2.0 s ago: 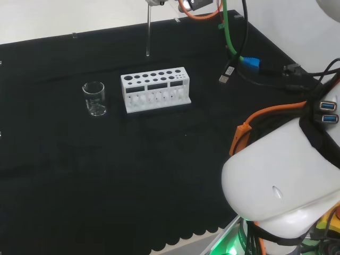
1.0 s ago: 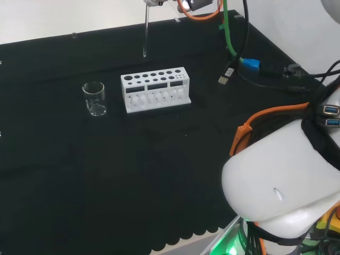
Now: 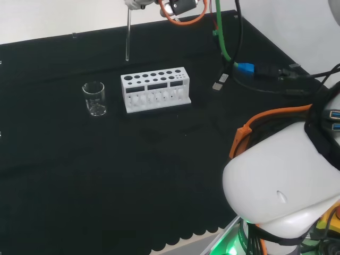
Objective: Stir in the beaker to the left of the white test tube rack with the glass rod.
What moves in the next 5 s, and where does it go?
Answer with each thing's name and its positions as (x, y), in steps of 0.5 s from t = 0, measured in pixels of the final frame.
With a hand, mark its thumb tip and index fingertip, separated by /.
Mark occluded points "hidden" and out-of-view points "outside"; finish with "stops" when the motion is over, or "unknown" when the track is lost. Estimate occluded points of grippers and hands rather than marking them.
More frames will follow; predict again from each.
glass rod: (129, 24) (113, 26) (99, 29) (93, 32) (90, 35) (90, 40) (91, 44) (96, 51) (96, 61) (95, 69) (92, 73)
robot hand: (132, 6)/(127, 3) (116, 7)/(111, 4) (102, 10)/(97, 6) (95, 13)/(90, 9) (92, 16)/(87, 12) (91, 22)/(86, 18) (93, 26)/(88, 22) (97, 32)/(92, 29) (97, 43)/(92, 39) (96, 52)/(90, 48) (93, 56)/(88, 52)

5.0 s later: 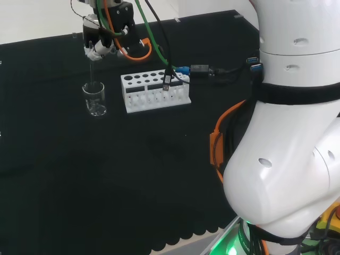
glass rod: (92, 73) (92, 71) (97, 68) (92, 67) (88, 74) (91, 75) (97, 74) (95, 75) (91, 73) (97, 73) (95, 76)
robot hand: (93, 56)/(88, 52) (93, 54)/(88, 49) (99, 50)/(94, 46) (93, 49)/(88, 45) (88, 57)/(83, 53) (91, 58)/(85, 54) (97, 57)/(91, 53) (96, 58)/(90, 54) (91, 56)/(86, 52) (97, 56)/(92, 52) (96, 60)/(91, 56)

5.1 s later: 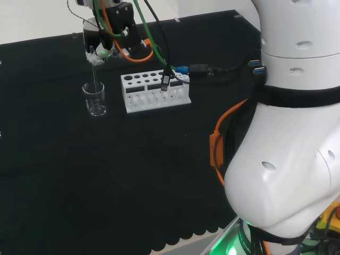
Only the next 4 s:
glass rod: (95, 77) (95, 76) (94, 74) (95, 73) (97, 75) (94, 76) (90, 75) (89, 73) (89, 69)
robot hand: (96, 61)/(90, 56) (95, 59)/(90, 55) (94, 57)/(89, 53) (94, 56)/(89, 52) (96, 58)/(91, 54) (93, 59)/(88, 55) (89, 59)/(84, 54) (88, 56)/(83, 52) (88, 51)/(82, 47)

